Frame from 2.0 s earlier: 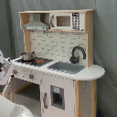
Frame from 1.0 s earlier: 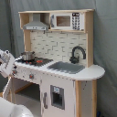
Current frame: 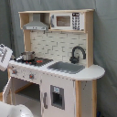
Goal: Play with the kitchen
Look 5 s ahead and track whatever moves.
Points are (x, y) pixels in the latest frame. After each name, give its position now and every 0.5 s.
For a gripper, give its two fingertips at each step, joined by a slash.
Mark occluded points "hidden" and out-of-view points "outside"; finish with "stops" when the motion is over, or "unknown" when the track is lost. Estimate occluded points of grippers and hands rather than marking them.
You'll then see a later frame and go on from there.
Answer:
white robot gripper: (15, 60)/(13, 67) (13, 55)/(10, 64) (9, 53)/(7, 63) (5, 53)/(5, 63) outside outside outside outside outside outside outside

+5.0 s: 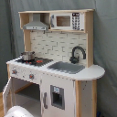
white toy oven door with window: (8, 101) (8, 101) (8, 101) (8, 101) (8, 101) (8, 101) (8, 101) (8, 101) (9, 102) (11, 102) (13, 102)

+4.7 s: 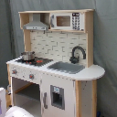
white toy oven door with window: (12, 102) (14, 102) (16, 102) (18, 101) (22, 100) (25, 99) (26, 98) stops
white robot gripper: (10, 94)/(11, 106) (12, 92)/(13, 105) (15, 91)/(15, 103) (18, 89)/(18, 101) (21, 88)/(21, 99) (25, 86)/(25, 97) (23, 84)/(23, 95) (16, 81)/(18, 94) (11, 79)/(14, 92) (7, 77)/(11, 90) (2, 75)/(7, 88)

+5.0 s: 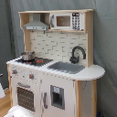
white robot gripper: (2, 75)/(7, 88) (4, 75)/(10, 87) (7, 76)/(13, 85) (10, 76)/(17, 84) (14, 74)/(21, 82) (17, 73)/(24, 80) (18, 73)/(25, 81) (19, 73)/(27, 81) (22, 73)/(30, 81) (25, 73)/(32, 81) (26, 73)/(34, 80)

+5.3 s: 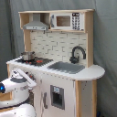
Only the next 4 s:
white robot gripper: (27, 73)/(35, 79) (28, 74)/(34, 79) (29, 75)/(34, 78) (29, 75)/(34, 77) (29, 76)/(34, 77) (29, 76)/(34, 77) (28, 76)/(35, 77) (22, 76)/(29, 77) (16, 76)/(24, 77)

